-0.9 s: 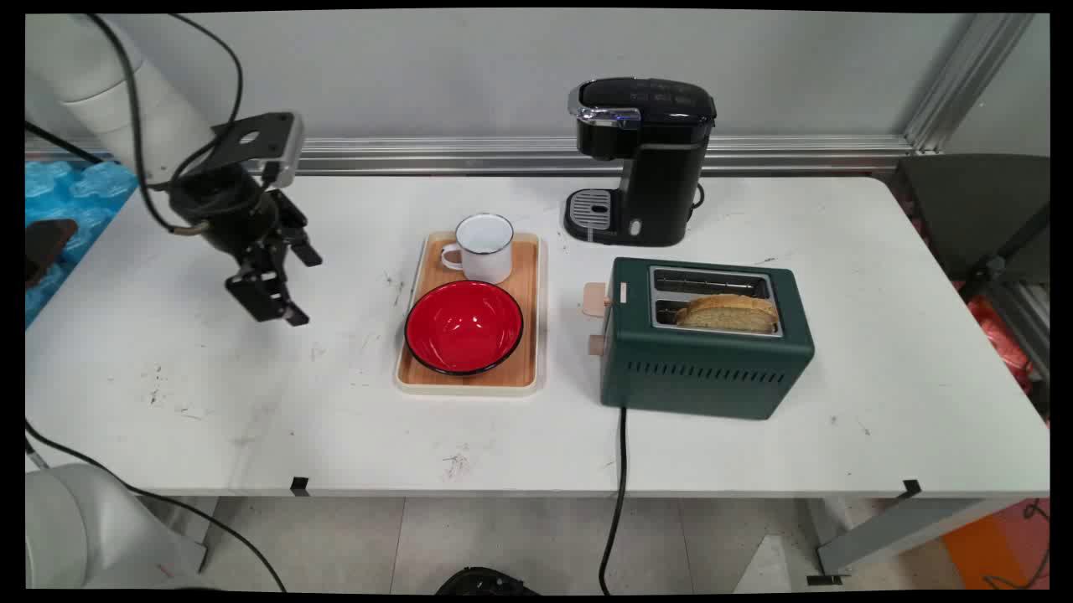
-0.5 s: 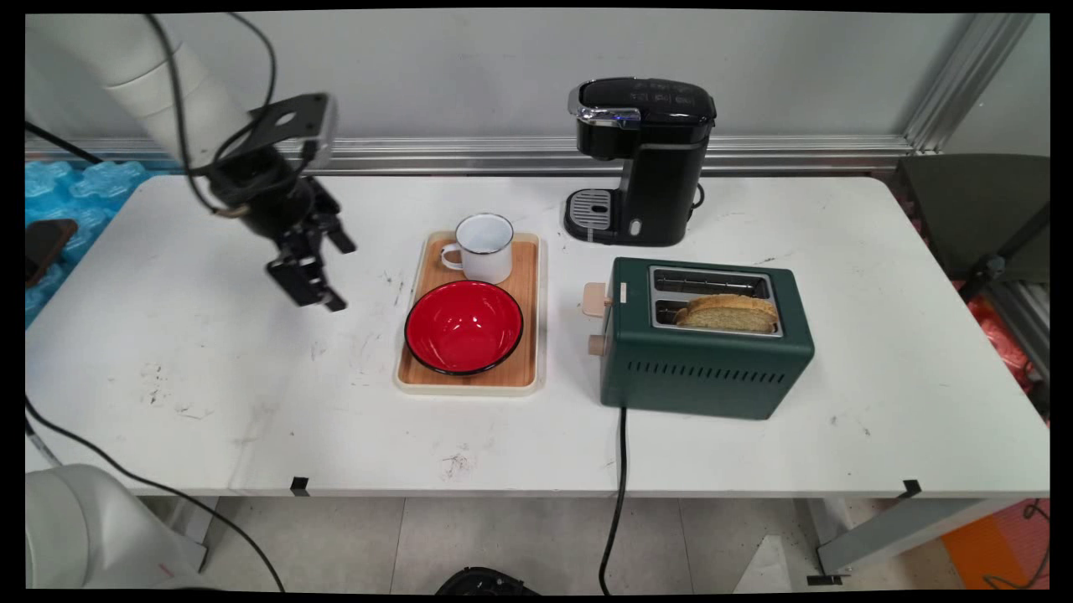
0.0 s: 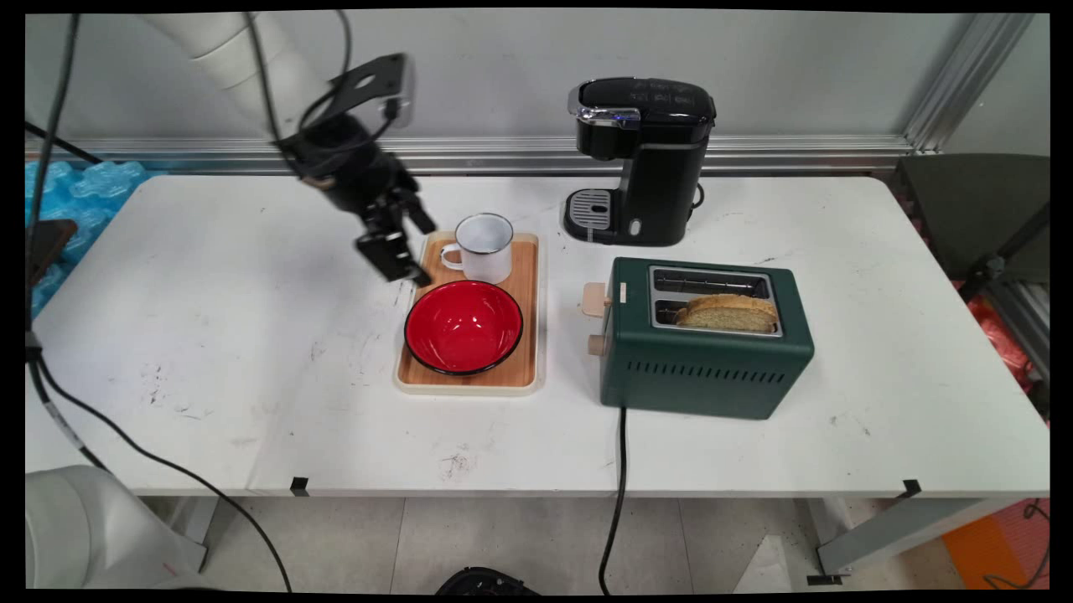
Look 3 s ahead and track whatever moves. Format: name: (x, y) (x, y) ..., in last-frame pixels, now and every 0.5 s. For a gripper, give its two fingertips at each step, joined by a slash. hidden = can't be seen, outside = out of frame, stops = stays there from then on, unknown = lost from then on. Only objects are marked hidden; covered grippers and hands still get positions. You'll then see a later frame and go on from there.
black robot gripper: (431, 230)/(426, 281) (519, 239)/(515, 252) (567, 237)/(562, 244) (594, 245)/(589, 251) (602, 265)/(597, 270) (598, 283)/(593, 289) (597, 296)/(592, 303)

